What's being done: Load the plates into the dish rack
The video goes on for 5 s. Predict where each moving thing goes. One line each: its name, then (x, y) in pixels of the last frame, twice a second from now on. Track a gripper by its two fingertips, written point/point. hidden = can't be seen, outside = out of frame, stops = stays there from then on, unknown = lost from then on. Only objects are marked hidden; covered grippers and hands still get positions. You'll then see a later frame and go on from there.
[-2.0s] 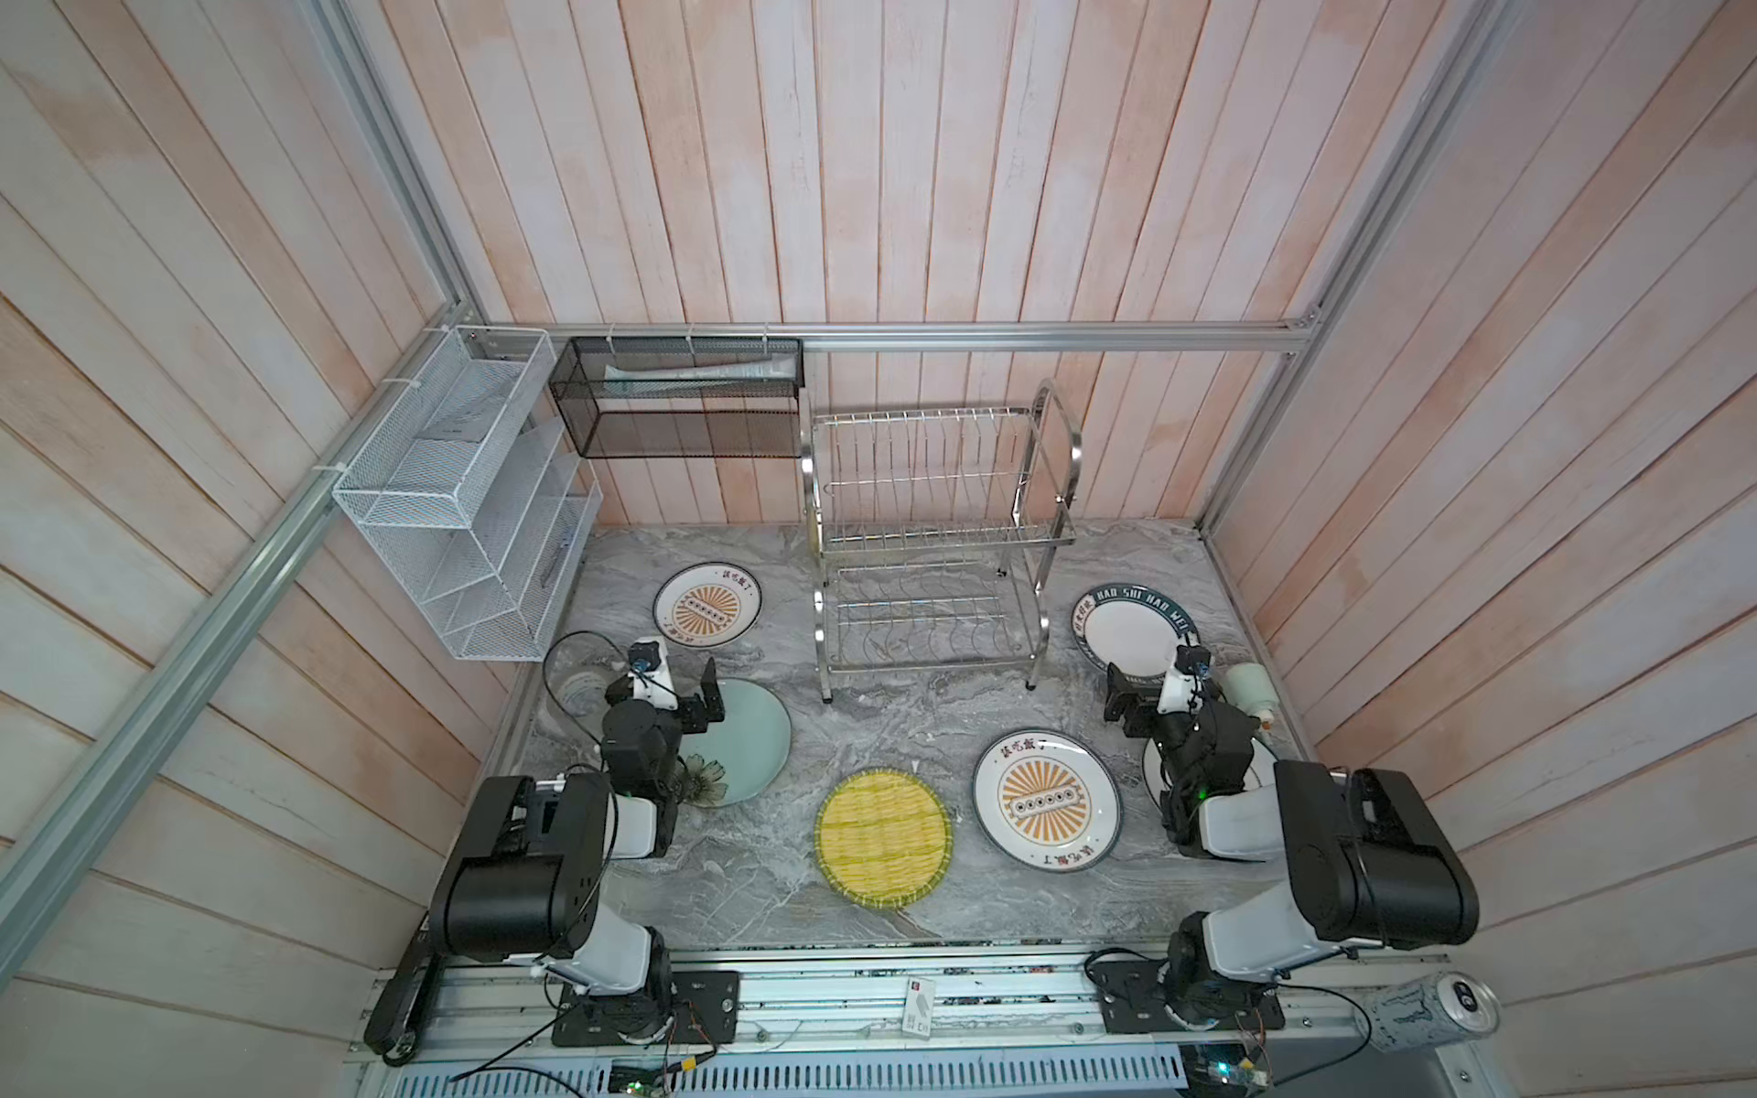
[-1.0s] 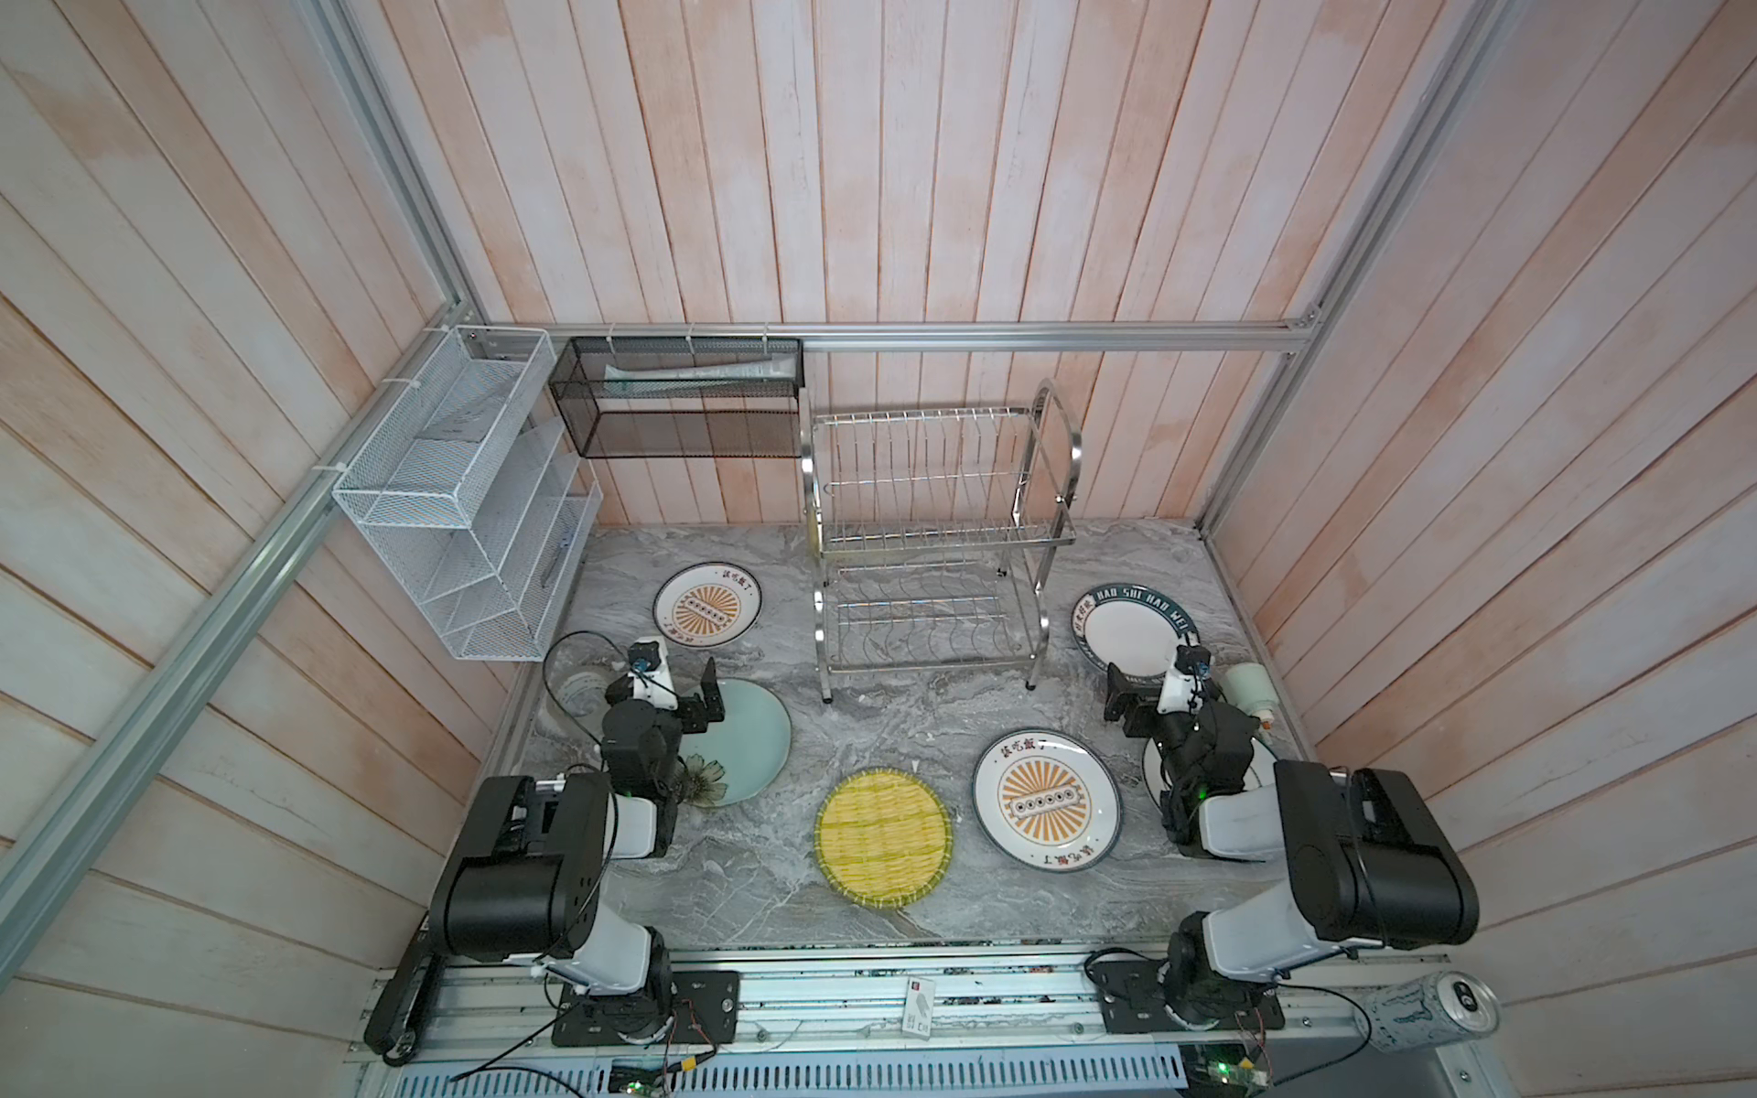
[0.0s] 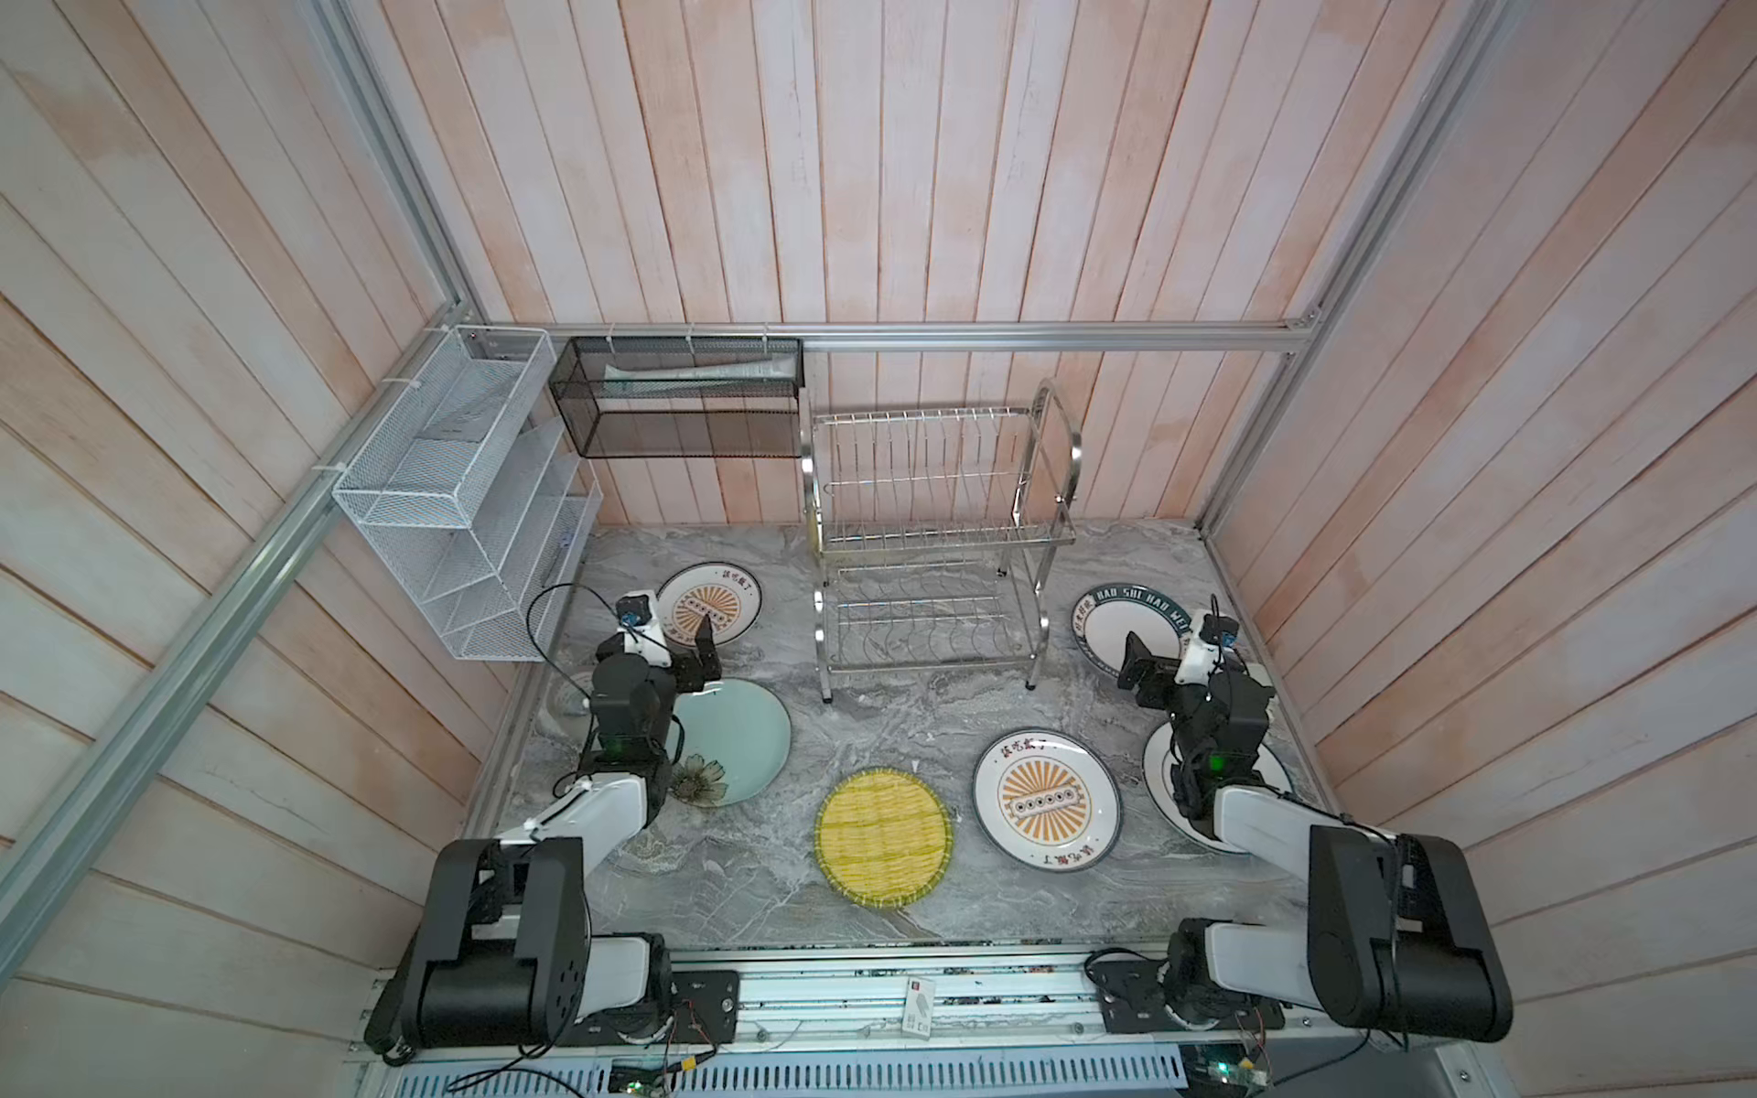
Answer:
large white plate with orange sunburst: (1046, 799) (1046, 799) (1046, 799) (1046, 799) (1046, 799) (1045, 799) (1041, 799) (1031, 797) (1021, 794) (1014, 785) (1012, 772)
robot's left gripper: (640, 625)/(707, 619) (692, 594)/(759, 591) (731, 631)/(794, 619) (734, 637)/(797, 620) (735, 636)/(799, 618) (732, 635)/(796, 618) (731, 638)/(795, 620) (735, 646)/(799, 628) (742, 647)/(805, 630) (748, 640)/(811, 624) (760, 642)/(820, 627)
robot's right gripper: (1134, 632)/(1199, 639) (1142, 599)/(1206, 609) (1131, 614)/(1188, 632) (1096, 661)/(1142, 681) (1078, 743)/(1118, 768) (1091, 762)/(1125, 787) (1091, 775)/(1117, 794) (1074, 788)/(1096, 802) (1072, 792)/(1083, 800) (1074, 788)/(1078, 791) (1074, 771)/(1077, 773)

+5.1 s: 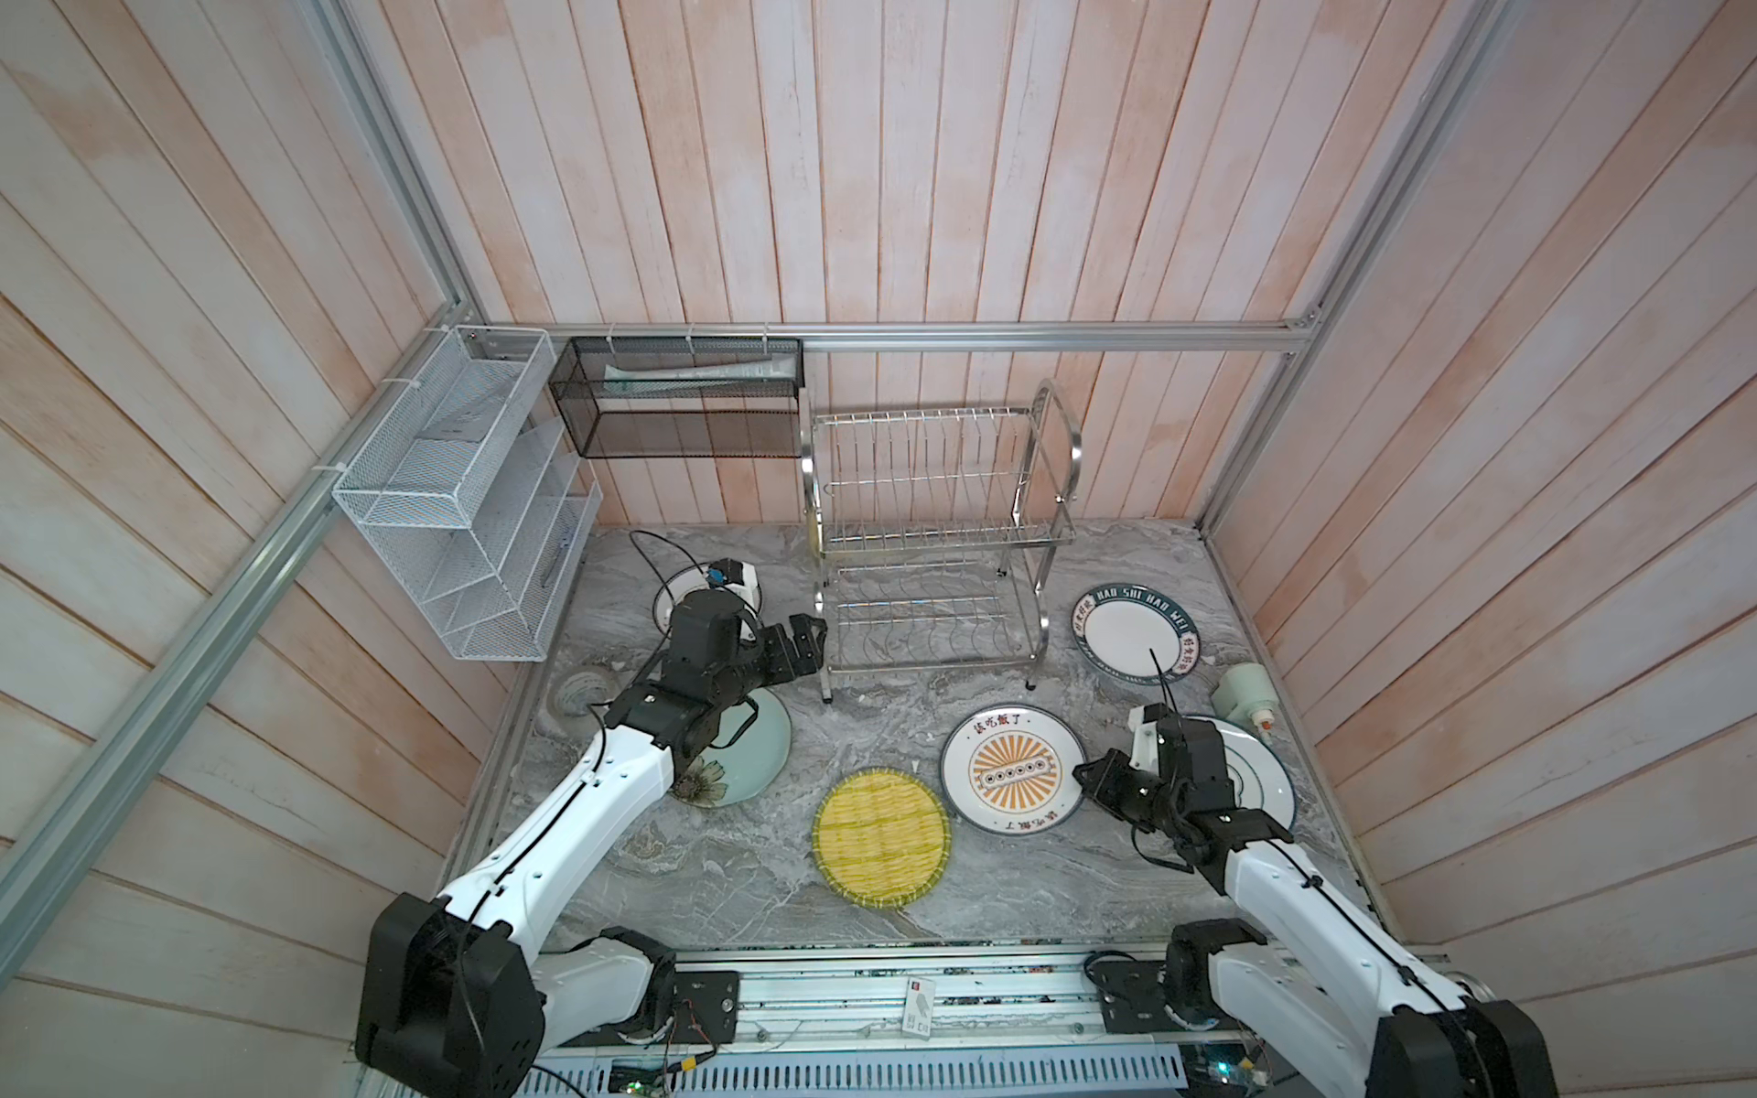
large white plate with orange sunburst: (1013, 769) (1005, 755) (983, 727) (961, 714) (947, 700) (940, 691) (943, 685) (939, 669) stops
robot's left gripper: (764, 640)/(824, 627) (785, 639)/(842, 630) (808, 666)/(853, 659) (847, 676)/(874, 670) (864, 681)/(879, 677) (874, 682)/(875, 682) (877, 677)/(878, 677) (864, 673)/(865, 673) (867, 664)/(868, 663) stops
robot's right gripper: (1077, 765)/(1078, 766) (1069, 748)/(1070, 749) (1050, 719)/(1051, 720) (1015, 682)/(1016, 683) (1005, 676)/(1005, 676) (1005, 674)/(1006, 674) (1004, 664)/(1008, 665) (993, 674)/(1000, 676) stops

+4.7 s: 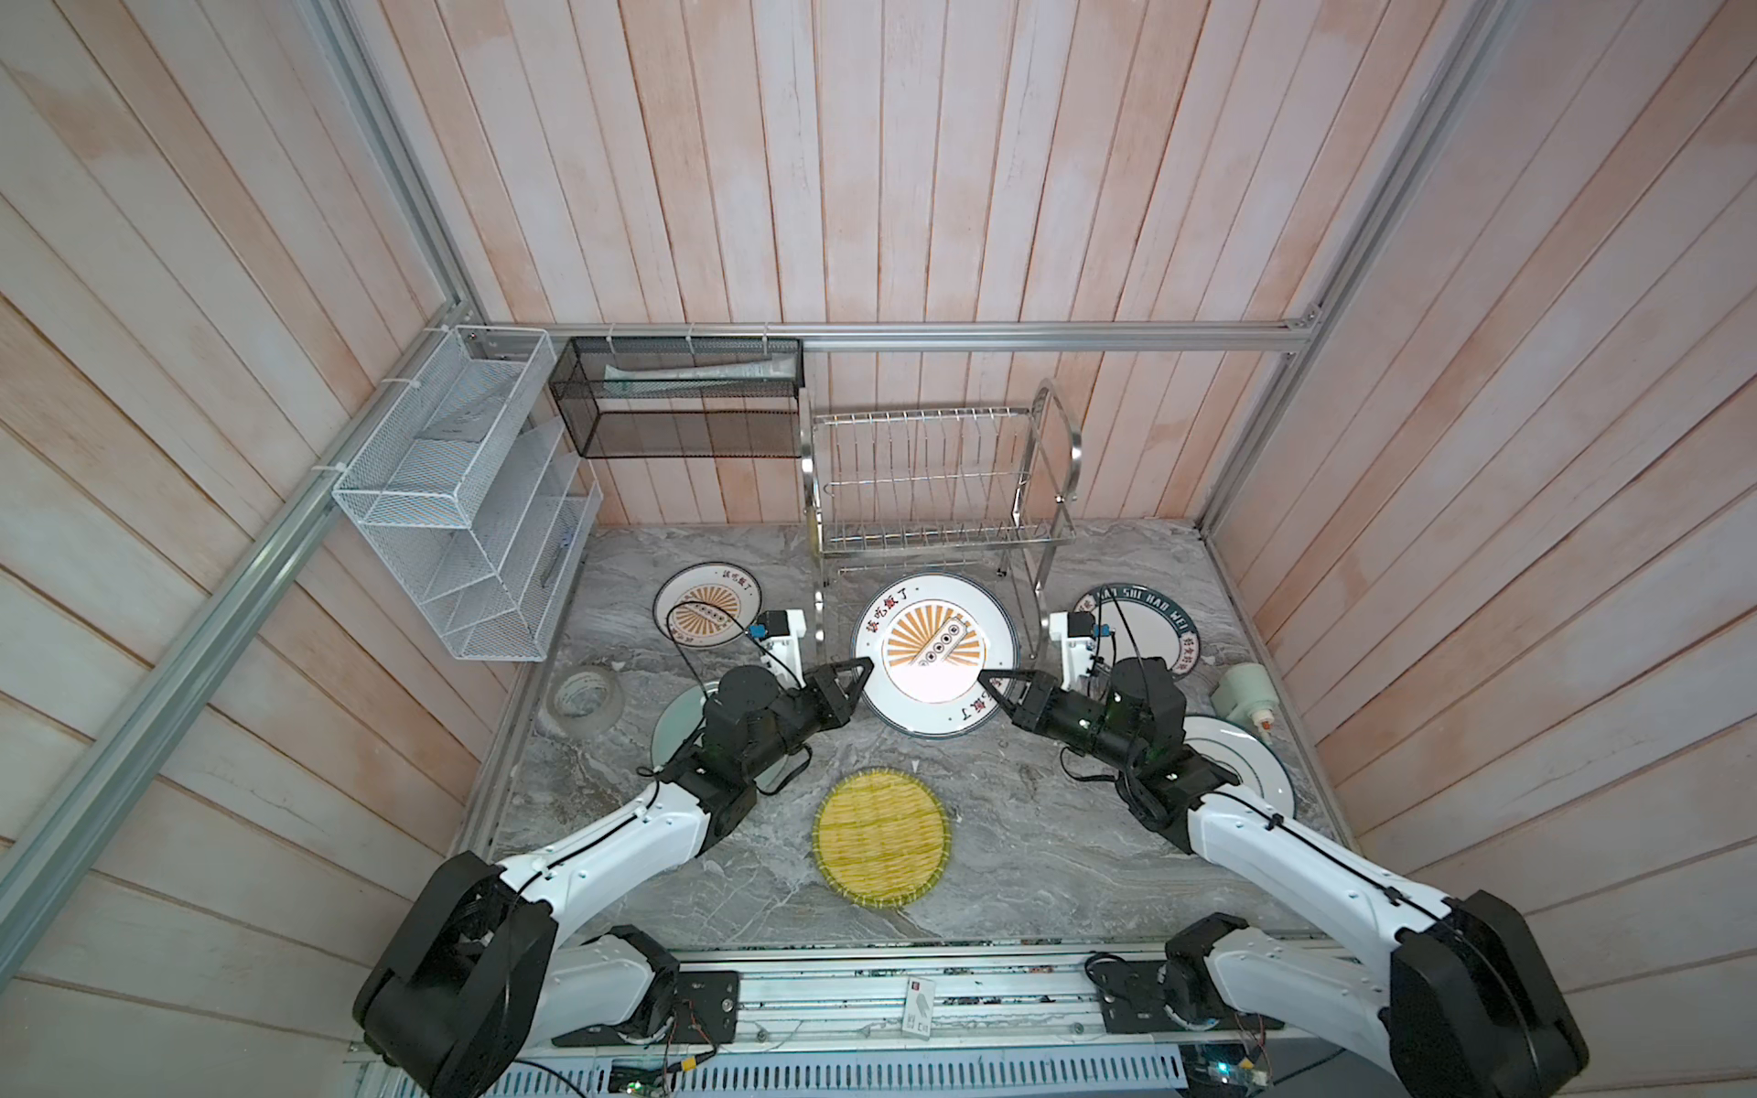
large white plate with orange sunburst: (933, 653) (953, 662) (969, 659) (979, 660) (989, 661) (995, 659) (1001, 661) (1007, 658) (1011, 655) (1016, 649) (1023, 641)
robot's left gripper: (867, 665)/(871, 663) (859, 667)/(888, 660) (814, 642)/(867, 631) (788, 656)/(846, 649) (809, 634)/(849, 631) (824, 638)/(859, 636) (835, 648)/(860, 646) (841, 646)/(848, 646) stops
robot's right gripper: (981, 673)/(983, 673) (1000, 678)/(1001, 678) (1019, 675)/(1020, 675) (1029, 678)/(1031, 678) (1038, 680)/(1040, 680) (1047, 678)/(1048, 678) (1053, 681)/(1055, 681) (1058, 679)/(1059, 679) (1061, 675)/(1063, 675) (1064, 672)/(1066, 672) (1073, 664)/(1075, 664)

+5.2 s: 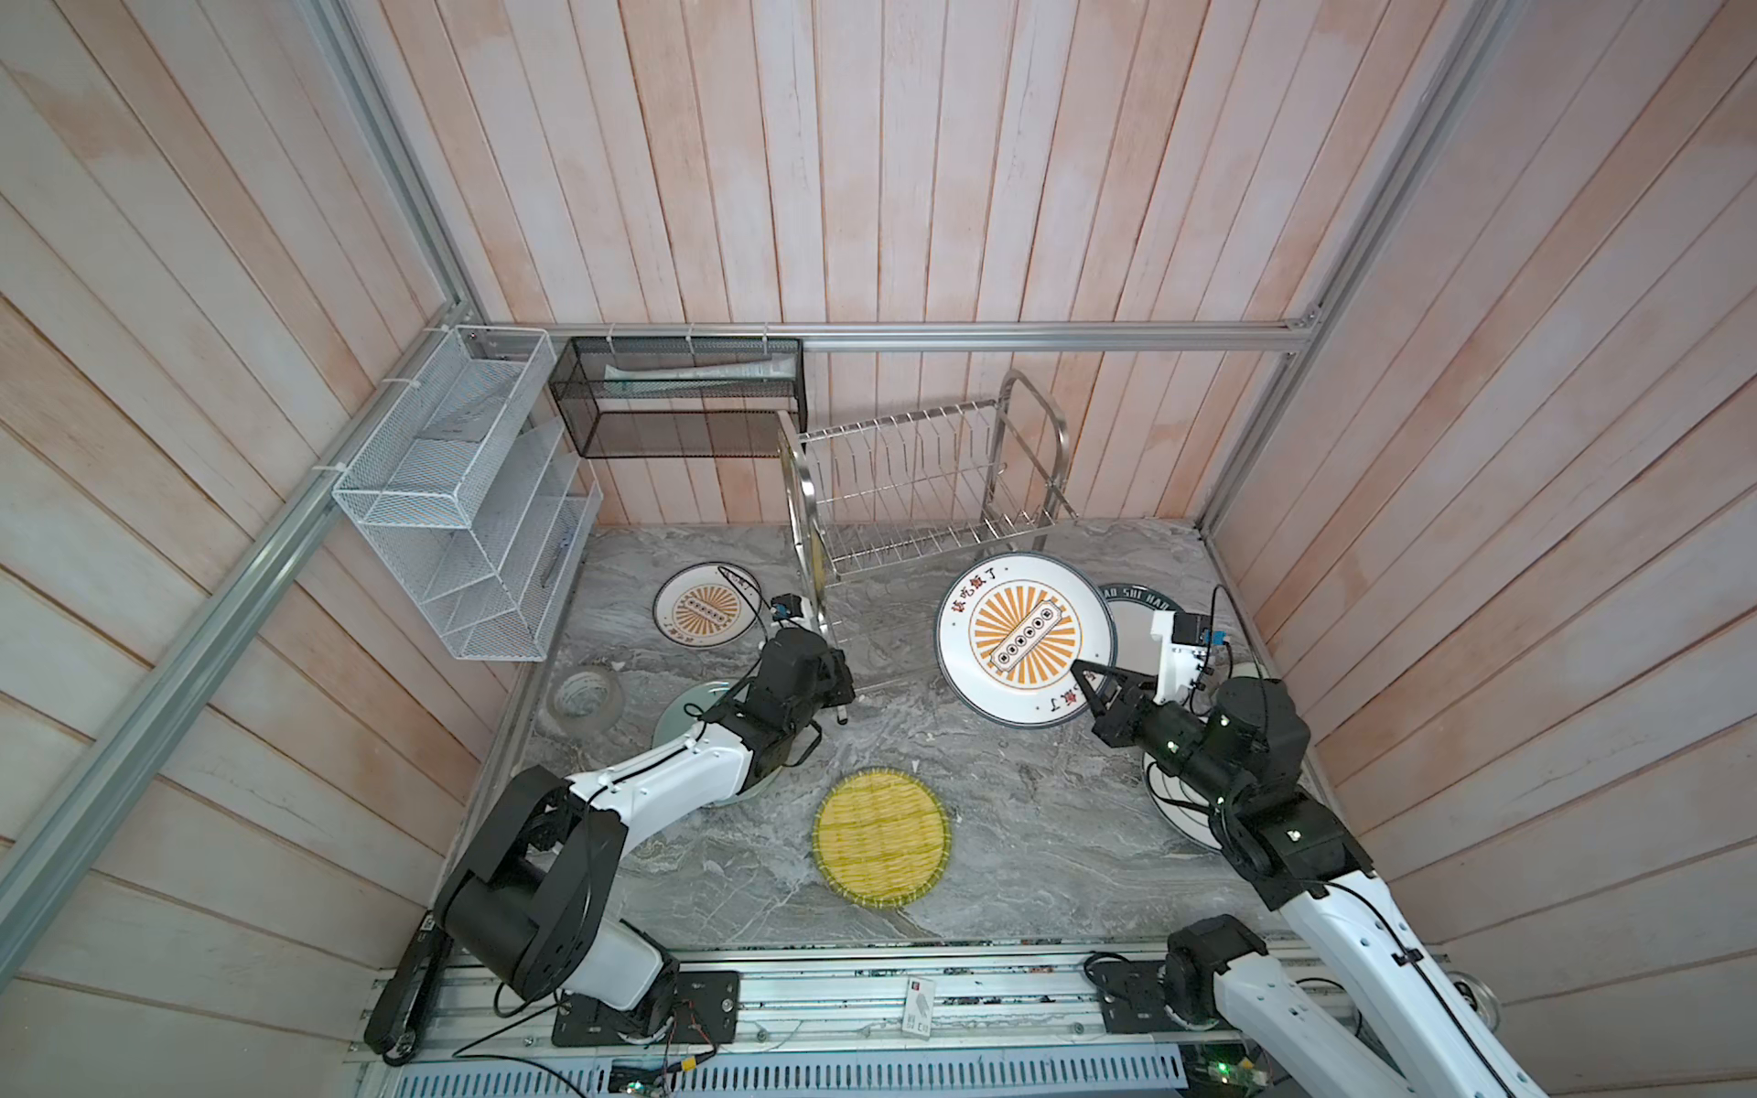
large white plate with orange sunburst: (1024, 640) (1035, 618) (1065, 527) (1063, 425) (1045, 380) (1032, 379) (1021, 394) (1013, 405) (1009, 412) (1004, 419) (1005, 426)
robot's left gripper: (831, 657)/(842, 655) (812, 662)/(847, 654) (787, 648)/(826, 643) (781, 652)/(821, 648) (786, 652)/(825, 649) (802, 653)/(839, 650) stops
robot's right gripper: (1074, 665)/(1076, 665) (1084, 648)/(1086, 648) (1116, 563)/(1118, 563) (1116, 455)/(1118, 455) (1100, 399)/(1103, 399) (1068, 396)/(1071, 396) (1056, 418)/(1059, 418) (1049, 422)/(1052, 422) (1040, 431)/(1043, 430) stops

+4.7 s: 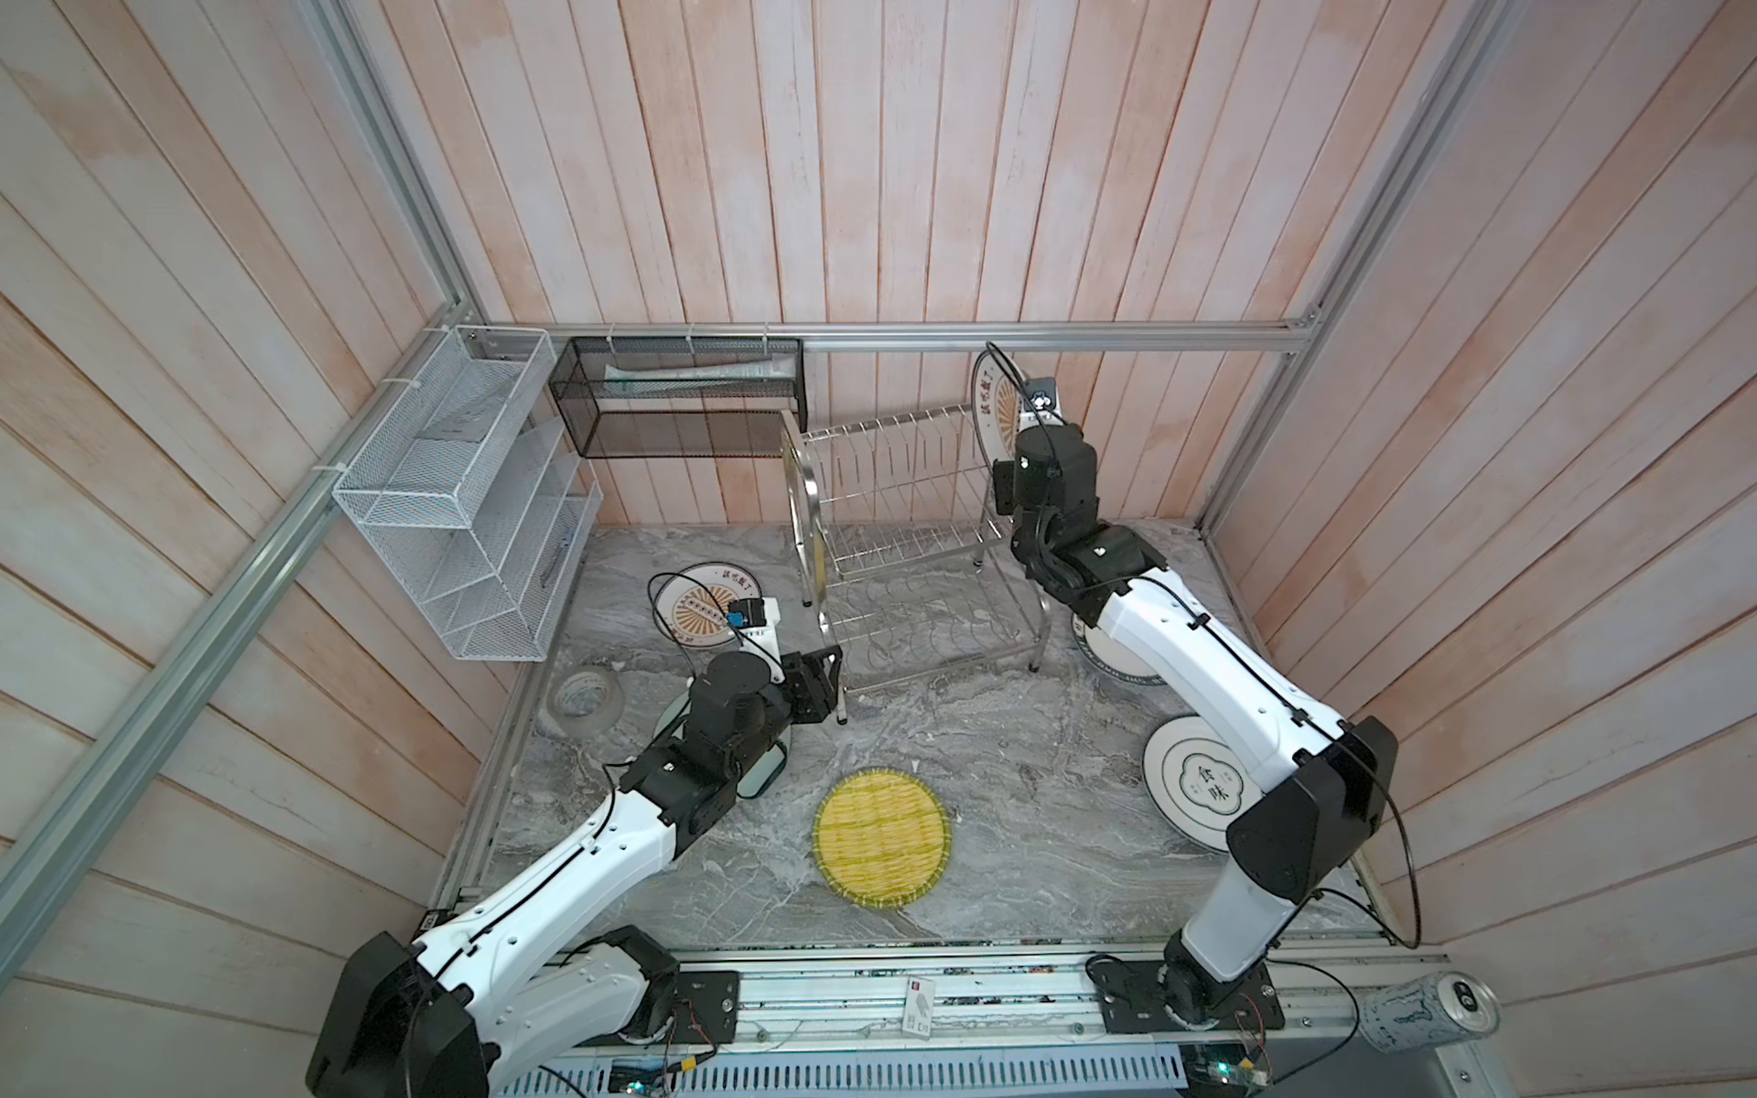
robot's left gripper: (803, 656)/(839, 651) (804, 658)/(840, 654) (804, 657)/(841, 653) (803, 660)/(840, 656) (802, 652)/(844, 651) (813, 651)/(855, 657) (827, 648)/(867, 657) (824, 657)/(865, 665) (812, 706)/(851, 703) (791, 767)/(830, 758) (798, 821)/(831, 809)
robot's right gripper: (1042, 441)/(1045, 441) (1046, 447)/(1049, 447) (1055, 452)/(1066, 451) (1061, 443)/(1091, 443) (1092, 456)/(1127, 457) (1106, 467)/(1132, 468) (1104, 478)/(1126, 479) (1075, 640)/(1096, 643) (1023, 673)/(1041, 676) (987, 700)/(1003, 703) (987, 690)/(1001, 692)

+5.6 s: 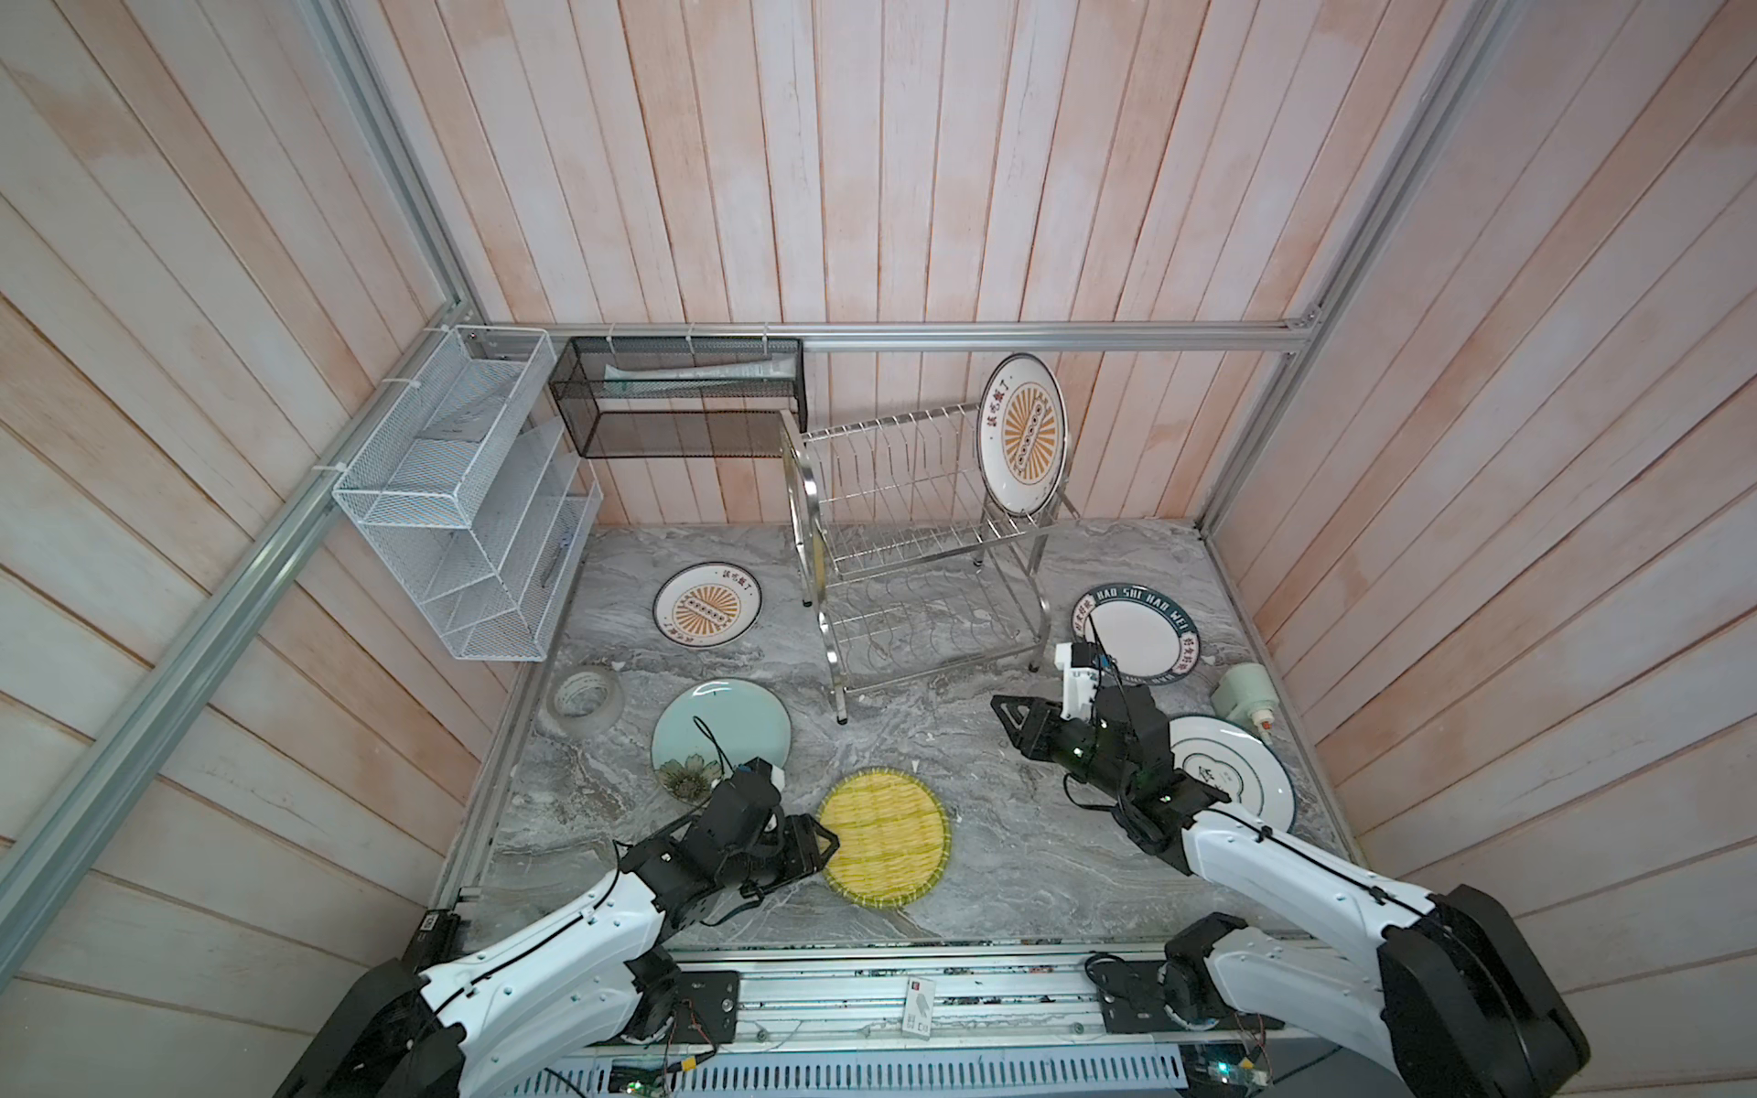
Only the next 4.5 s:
yellow woven plate: (884, 837) (884, 837) (884, 837) (884, 837) (885, 837) (888, 834) (893, 825) (903, 794) (902, 739) (895, 703)
robot's left gripper: (807, 856)/(837, 843) (815, 858)/(841, 845) (820, 856)/(839, 845) (823, 856)/(837, 848) (824, 851)/(835, 845) (827, 847)/(835, 842) (837, 831)/(839, 829) (852, 798)/(855, 797) (848, 750)/(850, 749) (839, 712)/(841, 711)

